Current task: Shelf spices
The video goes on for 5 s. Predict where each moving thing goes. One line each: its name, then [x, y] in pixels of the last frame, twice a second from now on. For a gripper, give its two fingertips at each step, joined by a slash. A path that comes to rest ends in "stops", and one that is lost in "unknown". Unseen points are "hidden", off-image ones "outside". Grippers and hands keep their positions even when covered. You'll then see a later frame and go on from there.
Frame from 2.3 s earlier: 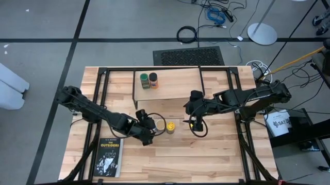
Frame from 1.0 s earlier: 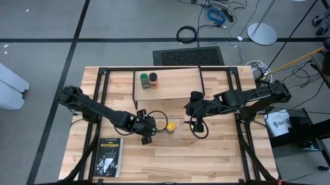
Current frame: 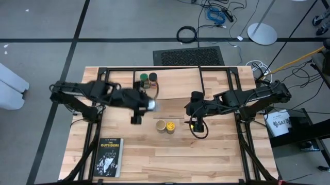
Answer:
white-capped spice jar: [153, 105] [163, 73] [171, 73] [172, 76] [172, 77] stops
robot's left gripper: [153, 100]/[152, 109] [162, 68]/[162, 77] [172, 68]/[172, 76] [174, 72]/[173, 80] [173, 72]/[173, 80] [173, 72]/[172, 80] [172, 73]/[171, 81] [173, 72]/[172, 81] [171, 68]/[170, 77] [166, 57]/[166, 68] [151, 80]/[151, 92]
robot's right gripper: [185, 121]/[185, 108] [188, 120]/[188, 107] [191, 118]/[191, 104] [192, 118]/[192, 104] [192, 118]/[192, 104] [192, 118]/[192, 104] [192, 118]/[192, 104] [192, 118]/[192, 104] [192, 118]/[191, 104] [186, 119]/[186, 105] [173, 123]/[173, 111]

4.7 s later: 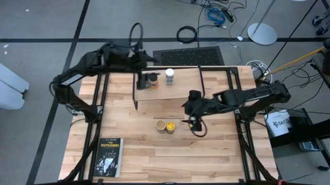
yellow-capped spice jar: [171, 128] [171, 128] [171, 128] [171, 128] [176, 123] [183, 103] [184, 82] [182, 77] [180, 75] [179, 77] [178, 79]
robot's left gripper: [159, 61]/[160, 73] [150, 89]/[150, 100] [149, 99]/[150, 110] [146, 105]/[147, 115] [150, 108]/[151, 118] [151, 110]/[153, 120] [154, 111]/[156, 121] [155, 112]/[157, 121] [155, 114]/[157, 123] stops
robot's right gripper: [182, 120]/[182, 106] [172, 130]/[171, 118] [170, 133]/[170, 121] [170, 132]/[170, 124] [177, 127]/[176, 119] [185, 107]/[184, 97] [188, 80]/[189, 70] [182, 75]/[183, 67] [179, 78]/[179, 71] stops

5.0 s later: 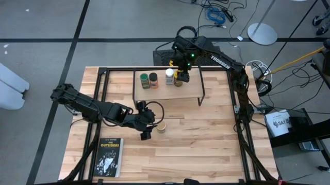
tan-capped spice jar: [161, 126] [161, 126] [161, 126] [161, 126] [161, 126] [161, 126] [161, 126] [161, 126] [164, 125] [167, 124] [169, 123]
robot's left gripper: [155, 116]/[157, 126] [155, 116]/[157, 126] [158, 116]/[159, 126] [160, 119]/[162, 132] [161, 120]/[162, 132] [162, 121]/[163, 131] [162, 121]/[164, 131] [162, 121]/[164, 131] [162, 119]/[163, 129] [168, 116]/[168, 127] [169, 115]/[170, 126]
robot's right gripper: [177, 79]/[178, 73] [177, 80]/[178, 72] [181, 71]/[183, 61] [199, 95]/[200, 81] [195, 117]/[196, 103] [189, 120]/[190, 107] [188, 120]/[188, 107] [188, 120]/[188, 107] [181, 122]/[181, 110] [178, 126]/[177, 113] [172, 129]/[171, 115]

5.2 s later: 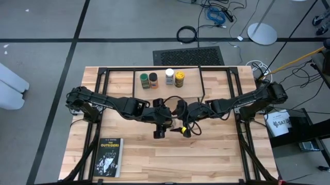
tan-capped spice jar: [169, 123] [169, 123] [169, 123] [169, 123] [169, 122] [169, 122] [169, 122] [169, 122] [169, 122] [171, 121] [193, 96]
robot's left gripper: [169, 115]/[170, 126] [169, 114]/[170, 126] [170, 114]/[171, 125] [170, 115]/[171, 127] [170, 114]/[171, 126] [169, 112]/[170, 124] [169, 112]/[170, 124] [169, 113]/[170, 125] [170, 113]/[171, 125] [163, 105]/[166, 122] [149, 107]/[154, 122]
robot's right gripper: [170, 130]/[169, 116] [169, 127]/[168, 117] [170, 127]/[168, 118] [169, 128]/[167, 117] [168, 129]/[167, 117] [168, 129]/[166, 117] [167, 129]/[165, 116] [166, 128]/[165, 116] [166, 128]/[165, 117] [169, 127]/[167, 116] [188, 103]/[187, 91]

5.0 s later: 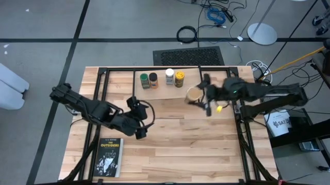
tan-capped spice jar: [193, 96] [193, 89] [192, 83] [192, 76] stops
robot's left gripper: [149, 107]/[154, 122] [155, 112]/[161, 126] [156, 113]/[161, 128] [156, 113]/[161, 128] [156, 113]/[161, 128] [156, 113]/[161, 128] [156, 113]/[161, 128] [156, 113]/[161, 128] [156, 113]/[161, 128] [159, 111]/[163, 125] [163, 109]/[165, 113]
robot's right gripper: [188, 103]/[187, 91] [197, 88]/[198, 76] [191, 83]/[191, 73] [190, 81]/[189, 72] [187, 82]/[186, 73] [186, 82]/[185, 74] [186, 83]/[185, 74] [188, 78]/[188, 67] [200, 76]/[202, 64] [219, 101]/[218, 93] [223, 108]/[223, 108]

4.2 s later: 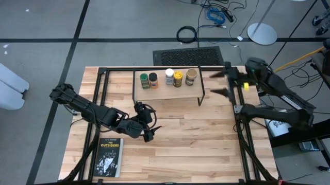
robot's left gripper: [156, 111]/[161, 126] [161, 110]/[165, 122] [166, 108]/[167, 108] [164, 110]/[164, 110] [166, 112]/[166, 112] [168, 105]/[168, 105] [163, 110]/[163, 110] [144, 111]/[144, 111] [137, 112]/[137, 112] [136, 114]/[136, 114] [134, 110]/[134, 110]
robot's right gripper: [209, 89]/[209, 76] [221, 105]/[220, 101] [228, 107]/[228, 107] [235, 105]/[235, 105] [231, 102]/[231, 102] [215, 106]/[215, 106] [208, 109]/[208, 109] stops

